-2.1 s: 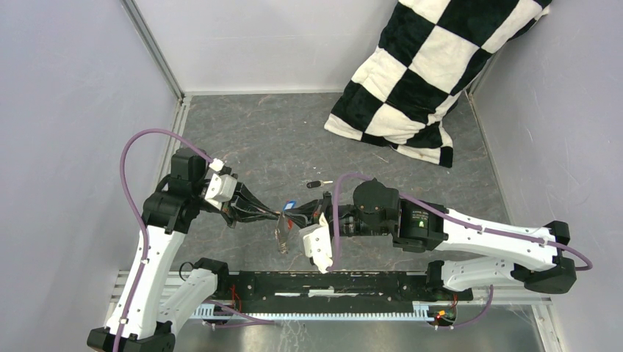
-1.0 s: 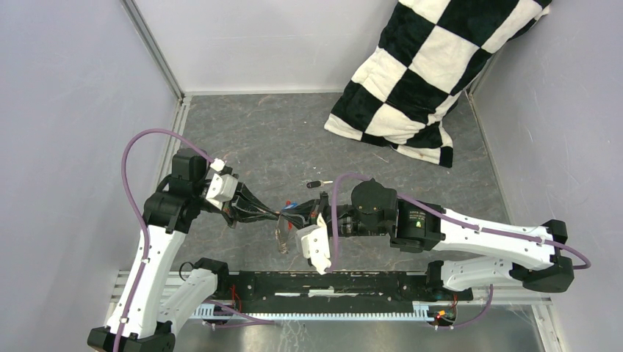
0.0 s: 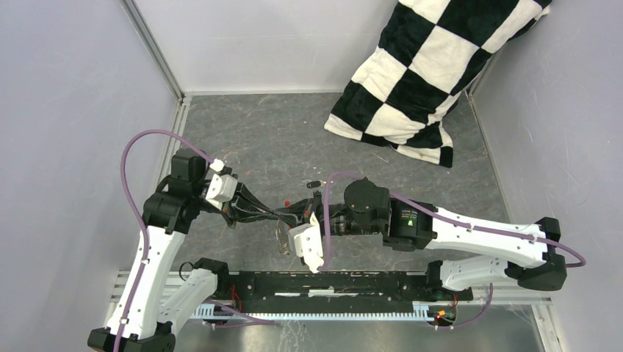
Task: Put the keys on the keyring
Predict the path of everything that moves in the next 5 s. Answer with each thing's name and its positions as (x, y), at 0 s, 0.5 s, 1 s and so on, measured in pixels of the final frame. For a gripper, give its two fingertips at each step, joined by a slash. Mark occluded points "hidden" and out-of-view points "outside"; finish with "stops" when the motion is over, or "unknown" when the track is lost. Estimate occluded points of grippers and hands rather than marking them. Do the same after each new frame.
metal keyring with red tab: (284, 229) (283, 230) (283, 232) (283, 223) (275, 189) (266, 183) stops
blue-headed key: hidden hidden hidden (270, 265) (266, 268) (265, 268) hidden hidden hidden (314, 229) (314, 229)
robot's left gripper: (279, 217)/(279, 217) (279, 218)/(279, 218) (279, 219)/(279, 219) (280, 217)/(280, 217) (267, 179)/(267, 179) (258, 172)/(258, 172) stops
robot's right gripper: (274, 212)/(274, 212) (273, 207)/(273, 207) (271, 206)/(271, 206) (315, 194)/(331, 162) (312, 258)/(316, 229) (263, 280)/(258, 254) (265, 277)/(262, 264) (273, 241)/(273, 241) (311, 230)/(312, 229) (317, 204)/(335, 183) (329, 236)/(339, 224)

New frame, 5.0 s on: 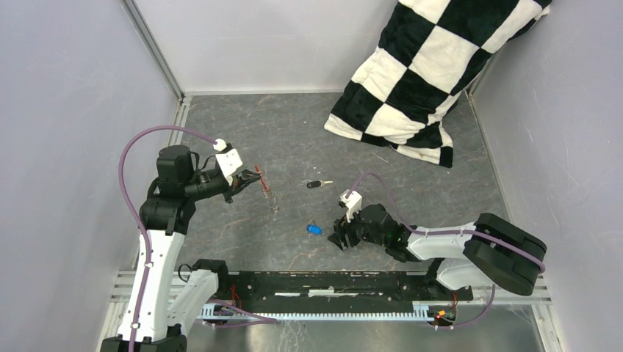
metal keyring with red tab: (266, 187) (266, 188) (266, 189) (267, 192) (270, 199) (275, 218) (285, 233) (290, 236) (293, 239) stops
blue-headed key: (314, 229) (314, 229) (314, 229) (316, 227) (319, 223) (320, 220) (313, 209) (310, 219) (306, 225) (303, 228) (298, 231)
robot's left gripper: (260, 176)/(260, 176) (261, 178)/(261, 178) (261, 178)/(261, 178) (261, 180)/(261, 180) (266, 192)/(266, 192) (272, 213)/(272, 213) (281, 226)/(281, 226) (288, 232)/(288, 232) stops
robot's right gripper: (328, 237)/(339, 226) (321, 238)/(328, 231) (320, 233)/(321, 232) (322, 225)/(322, 225) (323, 219)/(323, 219) (316, 218)/(316, 218) (311, 207)/(311, 207) (308, 215)/(308, 215) (302, 224)/(302, 224) (301, 229)/(301, 229) (298, 231)/(298, 231)

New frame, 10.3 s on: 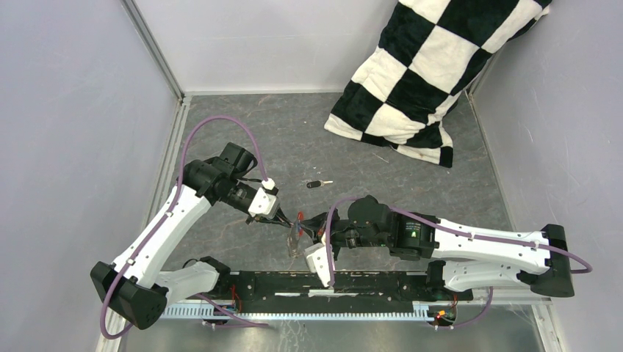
robot's left gripper: (291, 226)/(291, 226) (291, 226)/(291, 226) (291, 226)/(291, 226) (292, 225)/(292, 225) (292, 225)/(292, 225) (292, 225)/(292, 225) (290, 225)/(290, 225) (290, 223)/(290, 223) (294, 215)/(294, 215) (299, 212)/(299, 212) (299, 214)/(299, 214)
robot's right gripper: (299, 225)/(299, 225) (300, 226)/(300, 226) (299, 227)/(299, 227) (299, 226)/(299, 226) (298, 225)/(298, 225) (295, 224)/(295, 224) (291, 223)/(291, 223) (288, 220)/(288, 220) (288, 210)/(288, 210) (290, 205)/(289, 199) (294, 208)/(292, 201)

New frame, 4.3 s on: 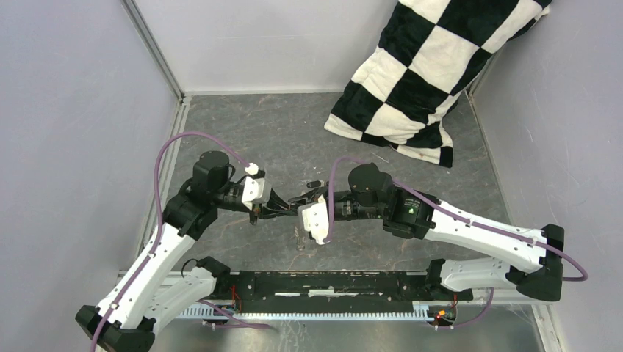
metal keyring with red tab: (300, 226) (300, 229) (301, 232) (300, 234) (299, 234) (299, 235) (300, 237) (300, 234) (298, 229) (298, 222) (299, 213)
blue-headed key: hidden hidden hidden (301, 215) (298, 216) (295, 218) (291, 220) (288, 219) (286, 216) (286, 210) (289, 202)
robot's right gripper: (289, 207)/(288, 203) (293, 206)/(292, 199) (291, 211)/(289, 203) (288, 210)/(285, 201) (285, 215)/(279, 201) (284, 216)/(278, 204) (288, 226)/(278, 202) (287, 221)/(278, 197) (285, 206)/(278, 181) (296, 181)/(292, 149) (295, 212)/(289, 182)

